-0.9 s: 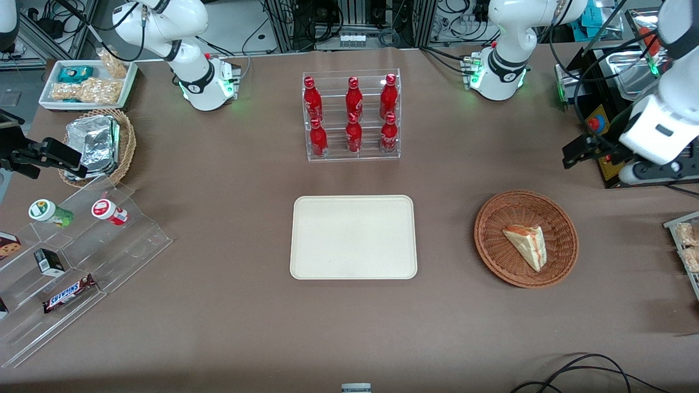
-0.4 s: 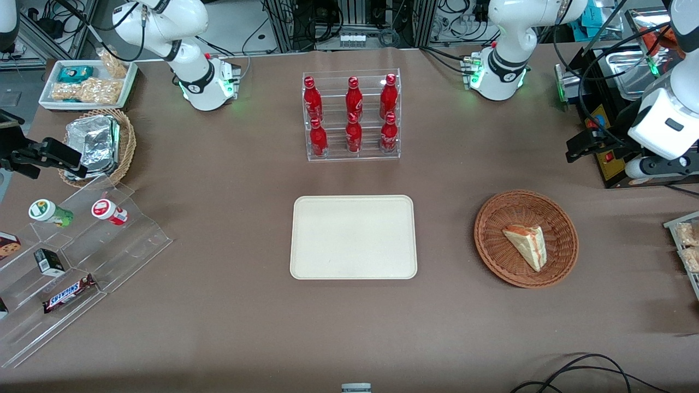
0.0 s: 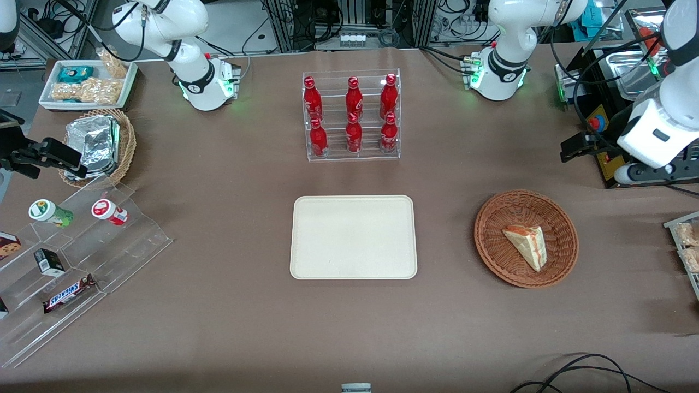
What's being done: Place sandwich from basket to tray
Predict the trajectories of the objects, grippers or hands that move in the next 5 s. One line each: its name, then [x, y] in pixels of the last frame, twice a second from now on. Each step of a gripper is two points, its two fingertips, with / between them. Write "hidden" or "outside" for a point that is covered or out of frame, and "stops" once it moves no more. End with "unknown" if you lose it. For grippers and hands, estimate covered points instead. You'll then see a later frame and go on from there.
triangular sandwich: [528, 245] [528, 245] [528, 245] [528, 245] [531, 242] [504, 233] [428, 237] [380, 241] [361, 239] [353, 238] [353, 238]
gripper: [563, 159]/[606, 155] [542, 192]/[579, 188] [534, 230]/[563, 215] [525, 248]/[545, 227] [526, 242]/[535, 232] [508, 229]/[514, 223] [424, 227]/[429, 225] [357, 225]/[361, 224] [351, 226]/[356, 226] [343, 224]/[369, 220] [389, 204]/[424, 193]

